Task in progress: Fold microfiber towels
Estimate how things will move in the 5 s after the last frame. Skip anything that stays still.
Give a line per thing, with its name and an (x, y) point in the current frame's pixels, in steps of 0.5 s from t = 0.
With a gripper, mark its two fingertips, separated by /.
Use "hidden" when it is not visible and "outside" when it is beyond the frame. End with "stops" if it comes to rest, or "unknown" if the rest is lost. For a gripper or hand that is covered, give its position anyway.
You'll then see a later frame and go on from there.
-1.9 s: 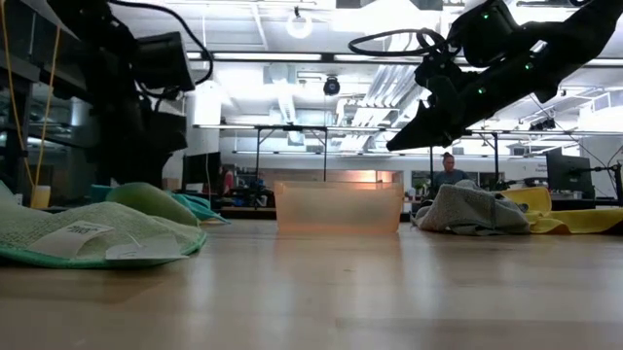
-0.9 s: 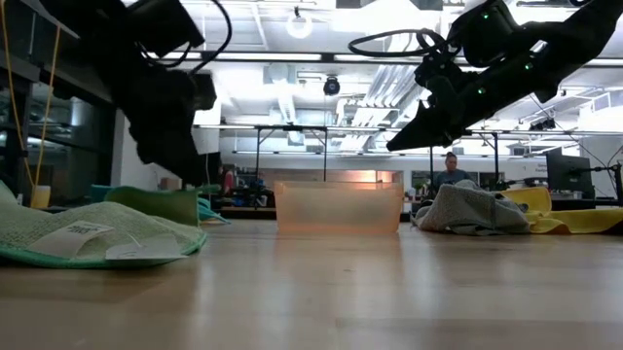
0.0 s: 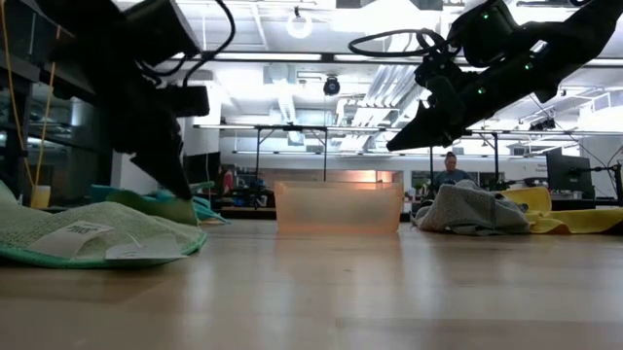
robot's left gripper: (189, 199)/(188, 200) (192, 202)/(192, 205) (188, 195)/(188, 196) (180, 185)/(182, 188) (176, 186)/(184, 191) (173, 193)/(186, 195) (161, 213)/(176, 216) (164, 183)/(179, 187) (176, 175)/(193, 177) (175, 192)/(192, 197) (176, 194)/(188, 198)

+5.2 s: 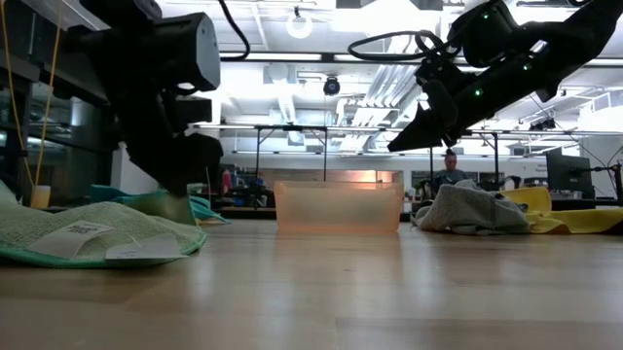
green microfiber towel: (94, 230) (190, 216) (310, 193) (321, 191) (312, 178) (305, 176) (299, 174) (281, 163) (274, 163) (275, 163) (280, 122)
robot's left gripper: (181, 194)/(183, 195) (289, 144)/(289, 144) (318, 58)/(318, 58) (256, 63)/(256, 63) (237, 42)/(237, 42) (235, 38)/(235, 38) (234, 34)/(234, 34) (227, 4)/(227, 4) (227, 4)/(227, 4) (226, 2)/(226, 2) outside
robot's right gripper: (388, 148)/(388, 148) (382, 135)/(382, 135) (388, 113)/(388, 113) (428, 94)/(423, 100) (453, 125)/(437, 141) (413, 219)/(411, 213) (419, 222)/(427, 226) (419, 222)/(433, 230) (427, 232)/(435, 236) (471, 195)/(471, 195) (466, 42)/(466, 42)

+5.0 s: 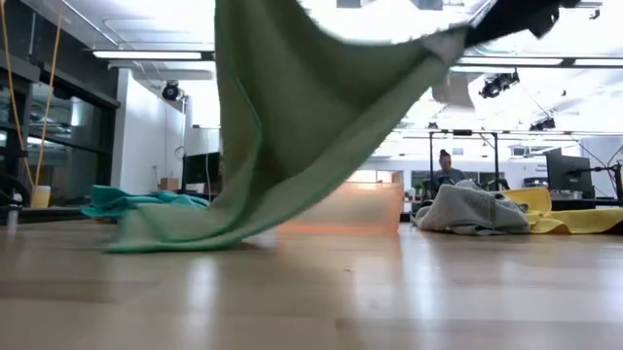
green microfiber towel: (280, 122) (310, 101) (314, 102) (330, 101) (348, 99) (323, 100) (334, 93) (351, 89) (357, 91) (355, 104) (343, 133)
robot's right gripper: (466, 42)/(466, 42) outside outside outside outside outside outside outside outside outside outside

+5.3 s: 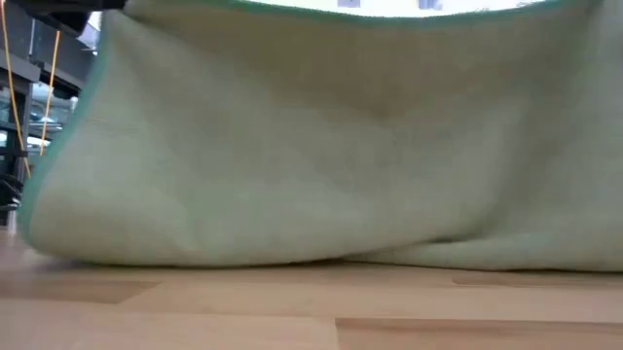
green microfiber towel: (336, 151) (326, 160) (316, 185) (315, 203) (314, 222) (313, 228) (313, 230) (311, 231) (310, 240) stops
robot's left gripper: outside outside outside (137, 104)/(137, 104) (164, 151)/(164, 151) (169, 168)/(169, 168) (164, 199)/(164, 199) (167, 204)/(167, 204) (166, 206)/(167, 211) (186, 121)/(184, 128) (120, 159)/(80, 156)
robot's right gripper: outside outside outside (601, 163)/(601, 163) (486, 187)/(486, 187) (459, 183)/(459, 183) (461, 197)/(461, 197) (462, 199)/(462, 199) (459, 197)/(458, 192) (453, 163)/(446, 162) (476, 132)/(461, 140)

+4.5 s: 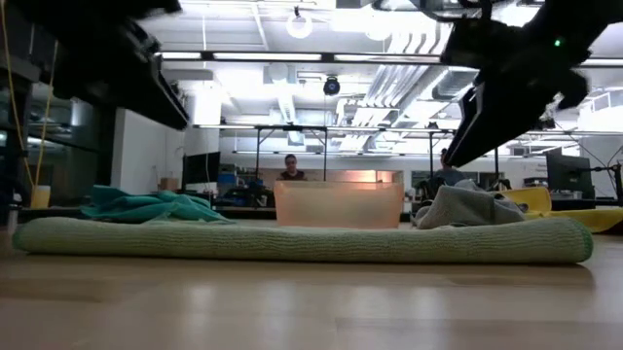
green microfiber towel: (310, 240) (310, 240) (310, 240) (310, 240) (311, 241) (311, 242) (315, 242) (332, 202) (334, 203) (331, 216) (329, 219)
robot's left gripper: (186, 121)/(184, 128) (120, 159)/(80, 156) (81, 216)/(31, 224) (81, 250)/(33, 268) (81, 252)/(34, 270) (75, 252)/(31, 269) (57, 257)/(54, 258) (111, 141)/(111, 141) (160, 172)/(160, 172) (167, 192)/(167, 192) (167, 209)/(167, 209)
robot's right gripper: (453, 163)/(446, 162) (476, 132)/(461, 140) (477, 136)/(462, 143) (507, 142)/(477, 156) (574, 253)/(520, 243) (568, 264)/(533, 254) (546, 259)/(544, 258) (560, 179)/(560, 179) (488, 173)/(488, 173) (465, 198)/(465, 198) (457, 196)/(457, 196)

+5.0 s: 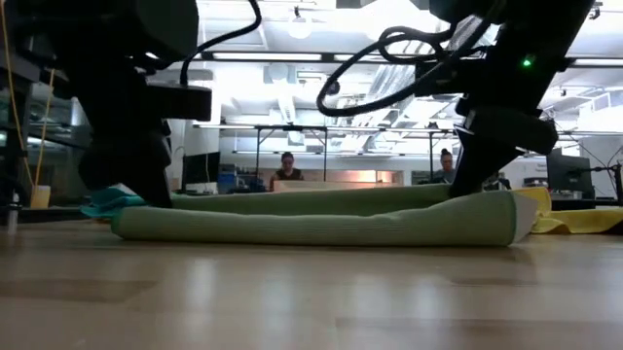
robot's left gripper: (167, 209)/(167, 209) (168, 206)/(168, 208) (176, 171)/(172, 180) (204, 183)/(197, 192) (195, 207)/(191, 216) (180, 220)/(175, 230) stops
robot's right gripper: (457, 196)/(457, 196) (454, 197)/(454, 193) (465, 181)/(459, 169) (478, 179)/(468, 174) (478, 218)/(477, 217) (479, 226)/(476, 224) (499, 215)/(489, 208) (469, 164)/(458, 163) (492, 229)/(490, 227) (495, 156)/(495, 156) (538, 233)/(538, 233)

